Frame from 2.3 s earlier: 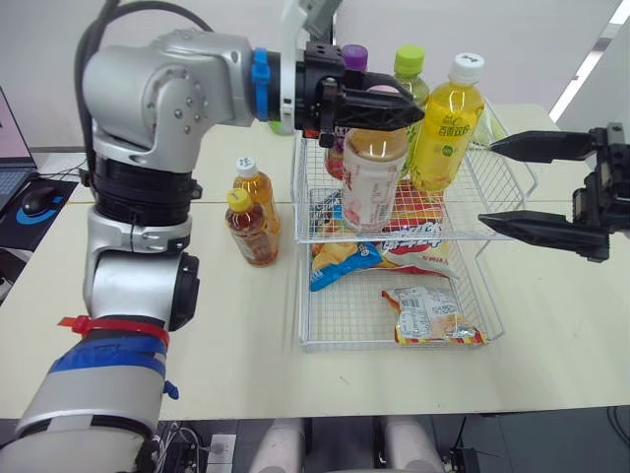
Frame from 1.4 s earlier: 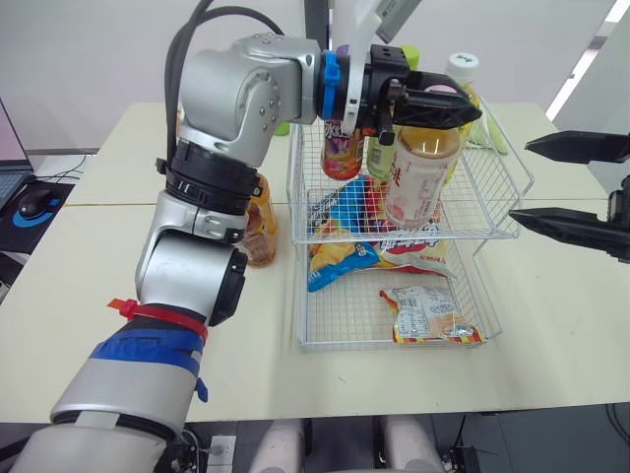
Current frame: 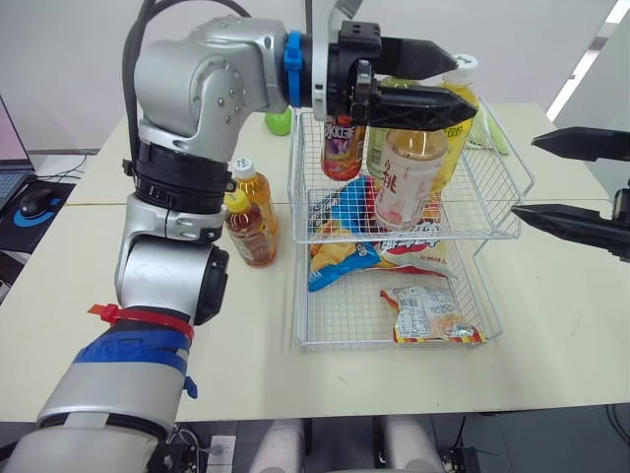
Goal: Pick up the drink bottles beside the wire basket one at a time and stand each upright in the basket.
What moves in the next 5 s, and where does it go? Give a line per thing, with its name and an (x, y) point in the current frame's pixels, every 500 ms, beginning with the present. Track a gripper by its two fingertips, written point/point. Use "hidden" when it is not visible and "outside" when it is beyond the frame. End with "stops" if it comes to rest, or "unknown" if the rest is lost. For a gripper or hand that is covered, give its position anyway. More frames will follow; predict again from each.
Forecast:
iced tea bottle with yellow cap: (251, 230) (251, 230) (253, 229) (254, 229) (252, 229) (253, 229) (256, 228) (258, 228) (258, 228) (258, 228) (239, 190)
left gripper: (459, 65)/(478, 111) (434, 34)/(462, 74) (376, 7)/(409, 34) (273, 38)/(312, 51) (140, 134)/(187, 151) (105, 185)/(153, 203) (141, 194)/(186, 213) (177, 200)/(219, 218) (213, 188)/(257, 200) (234, 191)/(264, 198) (214, 138)/(243, 151)
right gripper: (532, 142)/(511, 208) (524, 140)/(505, 206) (513, 137)/(496, 204) (506, 141)/(492, 208) (498, 153)/(488, 222) (489, 164)/(483, 235) (478, 171)/(476, 246) (469, 176)/(470, 254) (469, 171)/(470, 250) (466, 169)/(467, 247) (477, 163)/(475, 239)

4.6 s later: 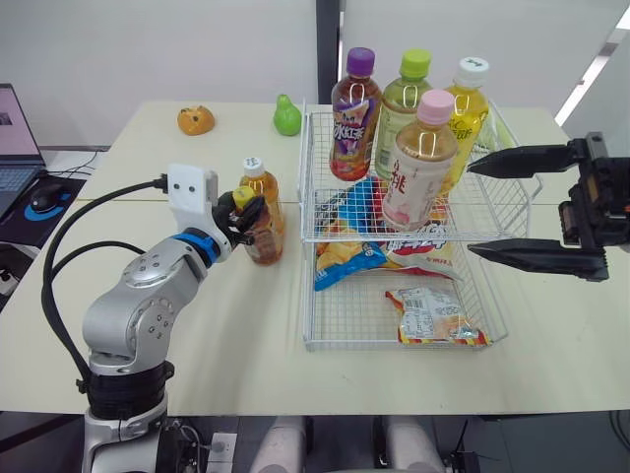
peach drink bottle with pink cap: (419, 167) (419, 167) (418, 167) (414, 167) (411, 166) (458, 165) (455, 165) (455, 165) (455, 165) (455, 165) (464, 167)
iced tea bottle with yellow cap: (258, 228) (235, 180) (248, 134) (303, 89) (357, 136) (400, 162) (398, 160) (398, 160) (398, 160) (398, 160) (406, 161)
left gripper: (237, 192)/(264, 198) (208, 125)/(238, 140) (227, 60)/(256, 77) (300, 0)/(326, 9) (364, 51)/(390, 86) (415, 89)/(435, 120) (412, 77)/(438, 122) (367, 35)/(380, 89) (159, 48)/(200, 86) (87, 138)/(135, 162) (137, 148)/(180, 169)
right gripper: (466, 169)/(467, 246) (480, 161)/(477, 237) (491, 158)/(484, 234) (496, 160)/(487, 236) (504, 164)/(493, 236) (512, 162)/(500, 234) (518, 159)/(504, 231) (527, 150)/(506, 224) (515, 145)/(494, 222) (500, 134)/(479, 211) (485, 139)/(467, 222)

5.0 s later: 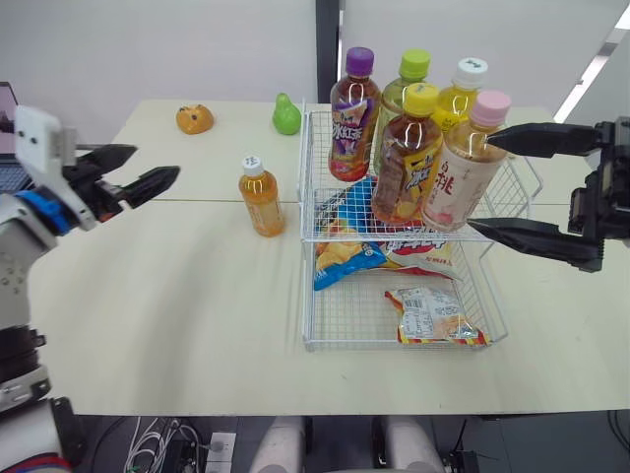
orange drink bottle with white cap: (261, 199) (261, 199) (261, 199) (261, 199) (234, 165) (238, 99) (280, 54) (331, 119) (339, 146) (341, 152) (342, 152)
left gripper: (137, 148)/(180, 169) (228, 146)/(269, 161) (240, 153)/(274, 164) (246, 157)/(271, 165) (216, 114)/(241, 125) outside outside (336, 24)/(358, 55) (346, 65)/(367, 95) (333, 56)/(351, 88) (314, 35)/(328, 69)
right gripper: (485, 139)/(467, 222) (475, 158)/(460, 236) (475, 160)/(460, 238) (476, 162)/(460, 238) (492, 160)/(473, 236) (513, 157)/(493, 231) (526, 154)/(508, 226) (525, 153)/(505, 226) (525, 153)/(505, 226) (531, 150)/(510, 222) (539, 146)/(516, 217)

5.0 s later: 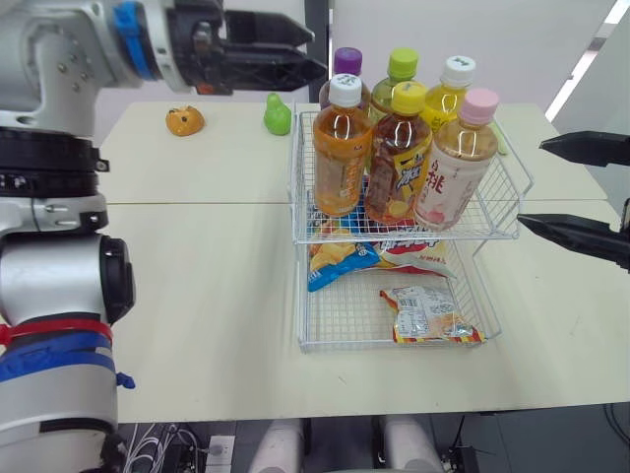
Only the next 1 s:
left gripper: (314, 35)/(328, 69) (232, 105)/(261, 129) (151, 175)/(194, 189)
right gripper: (539, 146)/(516, 217) (564, 170)/(545, 209) (589, 195)/(575, 202)

